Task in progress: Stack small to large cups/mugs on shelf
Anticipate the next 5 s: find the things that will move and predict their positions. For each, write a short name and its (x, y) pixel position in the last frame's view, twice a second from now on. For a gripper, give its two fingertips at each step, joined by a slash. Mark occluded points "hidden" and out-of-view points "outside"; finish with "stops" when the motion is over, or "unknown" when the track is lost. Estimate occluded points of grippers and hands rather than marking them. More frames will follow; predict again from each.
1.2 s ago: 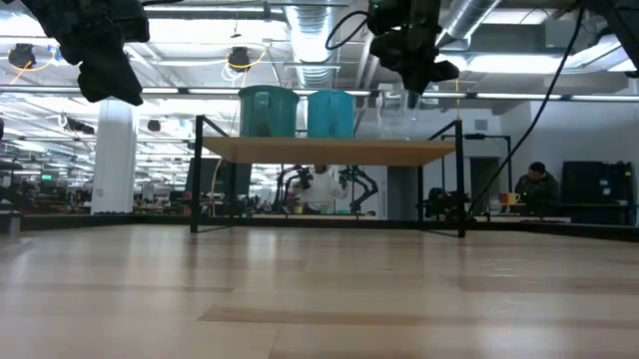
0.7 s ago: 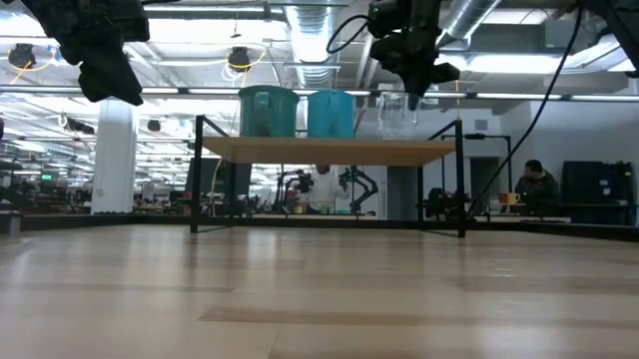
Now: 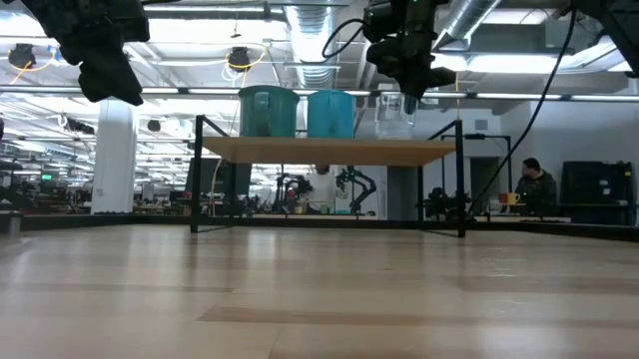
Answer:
robot's left gripper: (140, 103)/(138, 94) (140, 103)/(138, 94) (140, 103)/(138, 94) (140, 103)/(138, 94) (140, 103)/(138, 93) (163, 86)/(162, 77) (157, 25)/(155, 13) (156, 40)/(154, 30) (176, 68)/(177, 59) (168, 77)/(168, 68) (173, 110)/(175, 101)
robot's right gripper: (408, 113)/(408, 113) (407, 113)/(409, 113) (406, 113)/(410, 115) (400, 105)/(405, 107) (387, 59)/(391, 63) outside outside (466, 41)/(466, 41) (483, 65)/(483, 65) (490, 97)/(490, 97) (486, 110)/(486, 110)

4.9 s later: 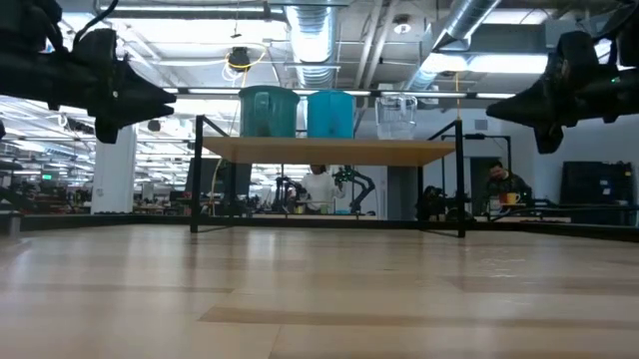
robot's right gripper: (488, 112)/(488, 112) (483, 120)/(483, 120) (482, 126)/(482, 126) stops

